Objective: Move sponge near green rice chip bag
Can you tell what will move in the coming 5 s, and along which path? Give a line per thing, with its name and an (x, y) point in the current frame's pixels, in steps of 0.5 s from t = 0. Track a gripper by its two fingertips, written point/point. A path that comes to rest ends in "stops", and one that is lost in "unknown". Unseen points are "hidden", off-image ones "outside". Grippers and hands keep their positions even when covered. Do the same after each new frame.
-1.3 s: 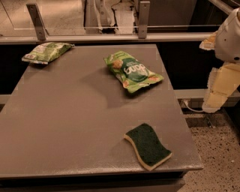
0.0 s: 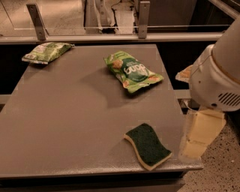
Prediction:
green and yellow sponge: (148, 146) (148, 146) (148, 146) (148, 146) (148, 146) (148, 146) (147, 144) (149, 140) (157, 125) (156, 109) (156, 92)
robot gripper: (186, 158)/(178, 77) (165, 183)/(159, 103) (158, 190)/(153, 111) (151, 176)/(151, 108) (150, 178)/(150, 111) (148, 174)/(149, 116) (147, 167)/(148, 123) (149, 161)/(149, 121) (157, 145)/(157, 107) (156, 127)/(157, 93) (155, 109)/(157, 80)

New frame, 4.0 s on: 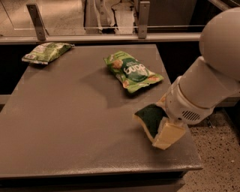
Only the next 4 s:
green and yellow sponge: (157, 125) (156, 109) (156, 92) (155, 83) (154, 88) (153, 91) (152, 94) stops
robot gripper: (157, 145)/(157, 107) (156, 127)/(157, 93) (155, 109)/(157, 80) (154, 98)/(156, 72) (152, 102)/(155, 76) (152, 106)/(157, 71) (152, 110)/(159, 66) (156, 110)/(163, 65) (169, 109)/(175, 63)

